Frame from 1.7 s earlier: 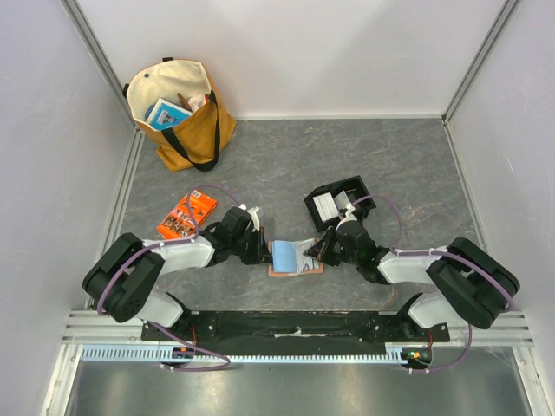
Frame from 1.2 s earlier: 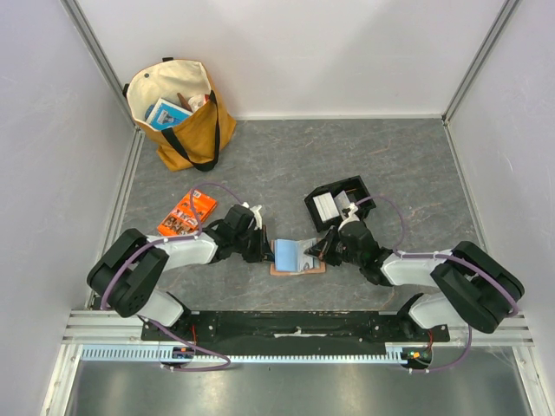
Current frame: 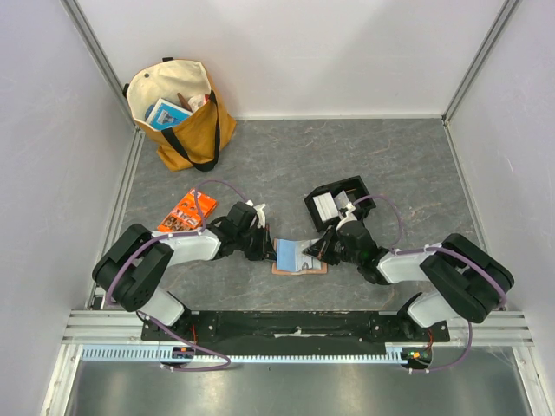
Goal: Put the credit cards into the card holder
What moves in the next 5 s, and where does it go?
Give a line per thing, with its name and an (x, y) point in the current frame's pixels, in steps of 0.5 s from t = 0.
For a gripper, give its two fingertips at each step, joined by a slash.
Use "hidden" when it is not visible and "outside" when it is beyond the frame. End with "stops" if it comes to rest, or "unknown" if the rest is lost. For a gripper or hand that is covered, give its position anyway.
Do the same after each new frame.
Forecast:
silver credit card: (306, 255) (306, 255) (305, 255) (306, 255) (304, 255) (302, 256) (303, 257) (300, 257) (297, 257) (296, 256) (292, 256)
robot's right gripper: (304, 252)/(304, 252) (304, 251)/(304, 251) (303, 251)/(303, 251) (305, 250)/(305, 250) (304, 251)/(304, 251) (298, 250)/(302, 251) (304, 248)/(313, 251) (295, 250)/(304, 252) (292, 250)/(301, 252) (292, 250)/(300, 253) (289, 257)/(299, 260)

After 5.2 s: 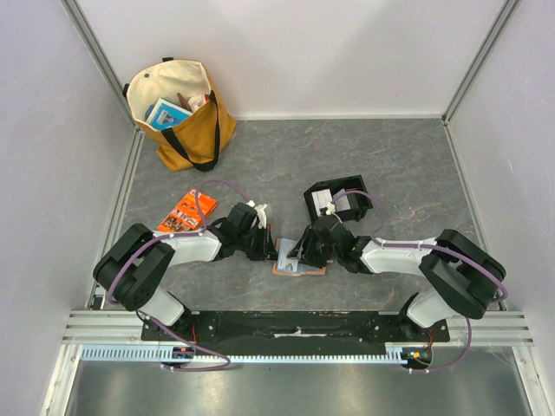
robot's right gripper: (288, 257)/(296, 260) (294, 232)/(311, 235) (326, 186)/(348, 190) (324, 190)/(345, 194) (315, 193)/(335, 197) (316, 190)/(333, 195) (316, 191)/(334, 196) (317, 192)/(331, 196) (320, 193)/(330, 196) stops

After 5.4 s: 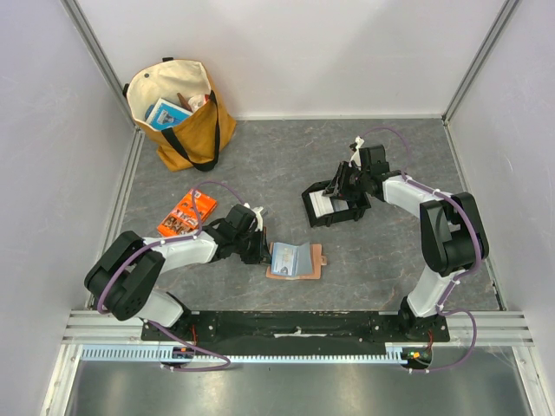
silver credit card: (330, 202) (330, 202) (331, 201) (335, 201) (337, 201) (337, 200) (335, 200) (334, 200) (335, 199) (314, 208) hidden
robot's right gripper: (325, 194)/(330, 196) (326, 194)/(330, 195) (328, 194)/(330, 195) (334, 193)/(335, 194) (337, 201)/(337, 201) (339, 195)/(339, 195) (335, 202)/(335, 203) (334, 201)/(334, 201) (337, 189)/(337, 189) (329, 195)/(329, 195) (296, 232)/(296, 232)

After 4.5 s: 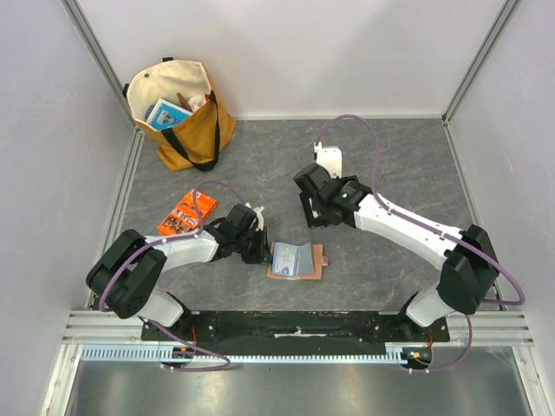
silver credit card: (312, 209) hidden hidden hidden hidden hidden hidden (303, 247) (295, 249) (299, 259) (298, 260)
robot's right gripper: (326, 197)/(326, 197) (294, 235)/(294, 235) (279, 243)/(279, 243) (276, 240)/(276, 240) (277, 242)/(277, 242) (280, 241)/(280, 241) (291, 243)/(291, 243) (305, 238)/(305, 238) (296, 251)/(296, 251) (298, 257)/(298, 257) (297, 259)/(297, 259)

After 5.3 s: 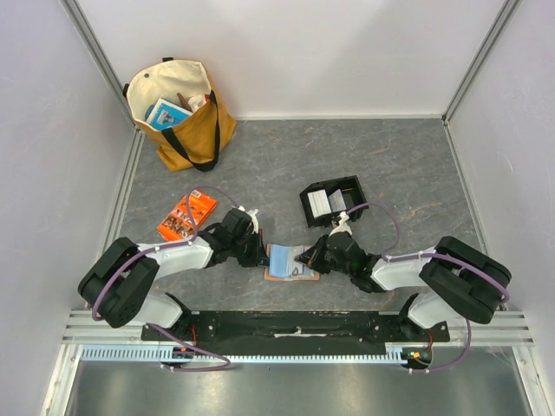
silver credit card: (297, 261) (295, 262) (291, 262) (289, 262) (285, 261) (281, 261) stops
robot's right gripper: (296, 259)/(296, 259) (293, 259)/(293, 259) (285, 256)/(290, 258) (288, 253)/(300, 257) (286, 256)/(292, 257) (286, 257)/(289, 258) (283, 233)/(297, 233) (296, 211)/(317, 212) (319, 192)/(340, 195) (311, 197)/(329, 201) (313, 195)/(327, 199)

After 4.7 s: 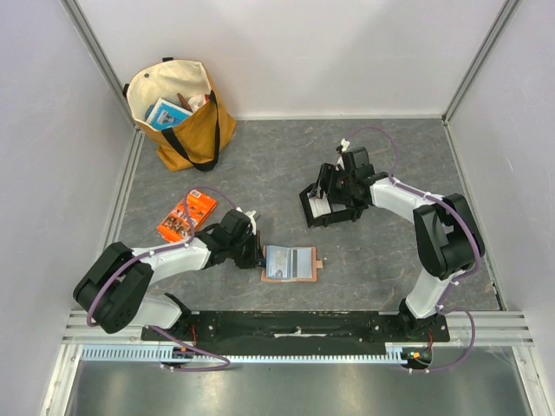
silver credit card: hidden hidden (326, 202) (330, 200) (332, 201) (337, 190) (315, 209) (283, 254) hidden hidden hidden
robot's right gripper: (311, 196)/(328, 200) (315, 195)/(327, 198) (324, 196)/(326, 197) (330, 195)/(330, 196) (331, 203)/(332, 203) (337, 189)/(337, 189) (315, 204)/(315, 204) (284, 242)/(284, 242) (278, 244)/(278, 244) (273, 243)/(273, 243) (273, 243)/(273, 243)

